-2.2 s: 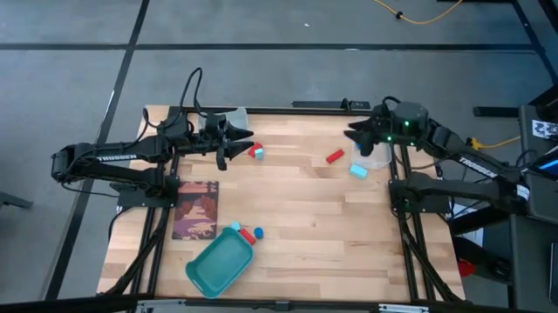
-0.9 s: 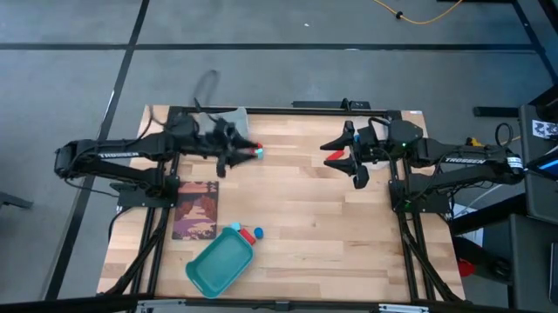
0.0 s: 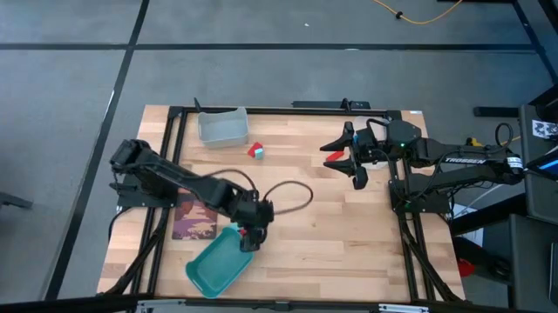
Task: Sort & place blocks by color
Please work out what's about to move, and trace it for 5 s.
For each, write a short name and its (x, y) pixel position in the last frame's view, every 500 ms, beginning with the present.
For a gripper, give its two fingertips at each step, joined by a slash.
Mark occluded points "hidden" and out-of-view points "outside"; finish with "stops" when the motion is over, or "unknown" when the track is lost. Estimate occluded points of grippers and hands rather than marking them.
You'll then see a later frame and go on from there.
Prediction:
blue cylinder block: hidden hidden hidden hidden hidden hidden hidden hidden (268, 141) (276, 145) (282, 145)
robot's left gripper: (262, 221)/(262, 236) (266, 224)/(263, 239) (263, 222)/(261, 236) (262, 224)/(260, 238) (262, 226)/(259, 240) (261, 225)/(259, 236) (259, 227)/(258, 234) (259, 180)/(259, 188) (261, 138)/(262, 143) (273, 141)/(273, 146) (279, 143)/(278, 148)
robot's right gripper: (323, 163)/(320, 149) (322, 158)/(321, 144) (322, 158)/(321, 144) (322, 158)/(321, 144) (322, 158)/(321, 144) (322, 158)/(321, 144) (322, 158)/(321, 144) (322, 158)/(321, 143) (314, 156)/(314, 142) (299, 162)/(298, 148) (291, 157)/(292, 137)

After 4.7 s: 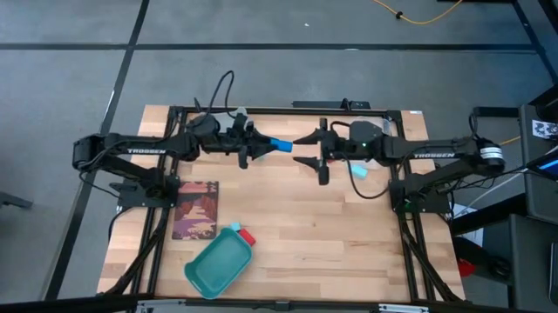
blue cylinder block: (281, 145) (282, 145) (283, 144) (283, 144) (288, 144) (313, 141) (338, 138) (352, 137) (358, 129) (372, 125) hidden
robot's left gripper: (278, 142)/(278, 146) (279, 144)/(279, 148) (280, 141)/(280, 145) (280, 141)/(280, 145) (280, 142)/(280, 147) (272, 142)/(271, 150) (250, 122)/(251, 133) (243, 124)/(245, 135) stops
robot's right gripper: (292, 158)/(292, 143) (290, 156)/(292, 134) (285, 154)/(288, 135) (285, 151)/(286, 140) (285, 150)/(286, 141) (299, 148)/(301, 139) (347, 141)/(350, 134) (353, 144)/(354, 137) (351, 141)/(353, 136) (372, 132)/(380, 130) (369, 148)/(376, 147)

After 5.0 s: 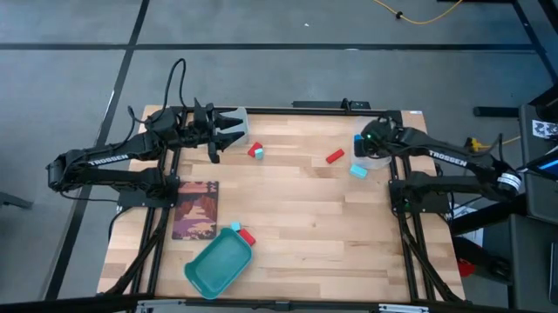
robot's left gripper: (243, 121)/(244, 132) (242, 119)/(244, 130) (242, 119)/(244, 130) (242, 119)/(244, 130) (244, 124)/(245, 135) (244, 126)/(245, 137) (254, 130)/(259, 138) (256, 145)/(262, 152) (256, 145)/(262, 152) (257, 147)/(263, 155) (257, 150)/(262, 158)
robot's right gripper: (369, 148)/(376, 147) (371, 154)/(379, 155) (367, 150)/(378, 152) (354, 122)/(368, 123) (325, 140)/(322, 127) (320, 150)/(317, 131) stops

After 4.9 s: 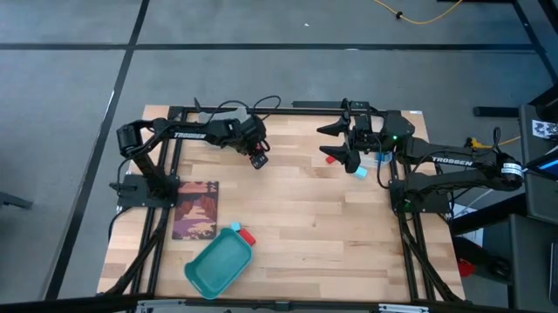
light blue block: hidden hidden hidden (262, 138) (262, 143) (262, 147) (245, 123) (229, 98) (221, 126) stops
robot's left gripper: (257, 148)/(262, 156) (258, 150)/(262, 157) (260, 154)/(261, 156) (259, 136)/(260, 138) (257, 139)/(257, 141) (256, 146)/(256, 148) (251, 116)/(252, 117) (226, 105)/(228, 105) (226, 123)/(228, 124) (221, 128)/(223, 128) (220, 126)/(225, 128)

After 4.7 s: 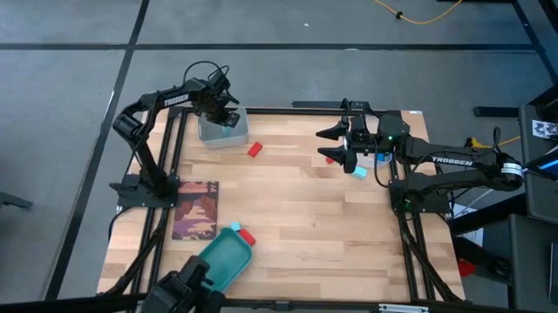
robot's left gripper: (222, 126)/(225, 127) (220, 126)/(226, 127) (229, 95)/(235, 97) (251, 99)/(254, 104) (252, 135)/(252, 142) stops
robot's right gripper: (317, 149)/(316, 134) (317, 149)/(316, 134) (317, 149)/(316, 134) (317, 146)/(316, 132) (317, 146)/(316, 132) (325, 151)/(333, 140) (357, 178)/(373, 173) (352, 175)/(369, 174) (349, 176)/(363, 168) (352, 179)/(363, 172) (354, 187)/(359, 183)

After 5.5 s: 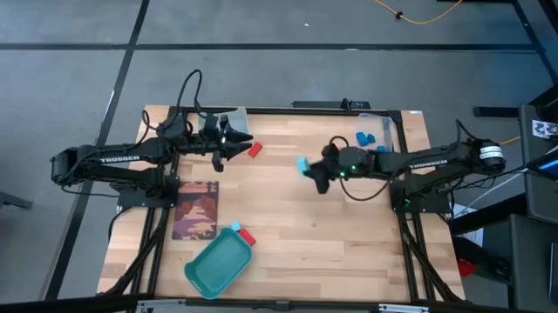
light blue block: (303, 166) (283, 146) (278, 147) (276, 150) (276, 150) (277, 149) (277, 151) (275, 152) (268, 149) (261, 146) (257, 144)
robot's left gripper: (253, 137)/(252, 144) (256, 141)/(255, 148) (264, 139)/(265, 151) (272, 141)/(271, 153) (269, 152)/(264, 165) (272, 141)/(272, 155) (278, 142)/(279, 156) (280, 148)/(279, 160) (281, 147)/(281, 157) (277, 150)/(277, 157) (252, 135)/(252, 143)
robot's right gripper: (303, 172)/(305, 168) (283, 153)/(285, 147) (278, 154)/(280, 148) (274, 159)/(275, 152) (274, 157)/(275, 150) (274, 156)/(276, 150) (274, 161)/(275, 155) (274, 163)/(275, 156) (275, 163)/(275, 157) (278, 166)/(280, 155) (307, 156)/(312, 142)

